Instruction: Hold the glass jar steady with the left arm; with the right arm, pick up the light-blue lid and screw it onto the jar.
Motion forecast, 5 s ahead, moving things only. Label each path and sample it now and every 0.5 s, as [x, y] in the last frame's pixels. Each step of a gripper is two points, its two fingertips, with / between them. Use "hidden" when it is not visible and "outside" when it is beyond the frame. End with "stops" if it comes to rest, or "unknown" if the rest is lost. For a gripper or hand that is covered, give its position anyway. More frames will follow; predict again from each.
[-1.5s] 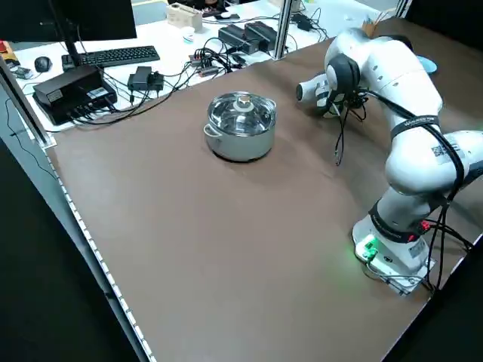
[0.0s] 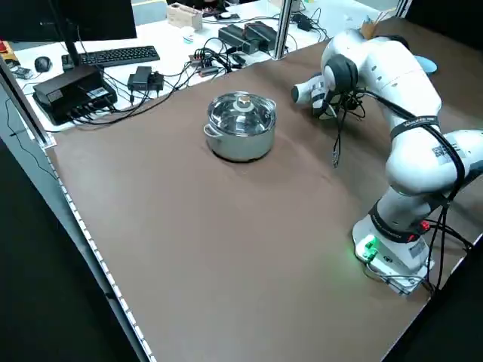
robot gripper: [359, 103]/[365, 98] [355, 100]/[361, 95] [349, 92]/[355, 86] [343, 74]/[349, 68] [338, 56]/[343, 50] [325, 54]/[331, 48] [313, 56]/[317, 50] [304, 59]/[304, 51] [296, 61]/[291, 53] [288, 48]/[294, 42] [282, 33]/[299, 30]

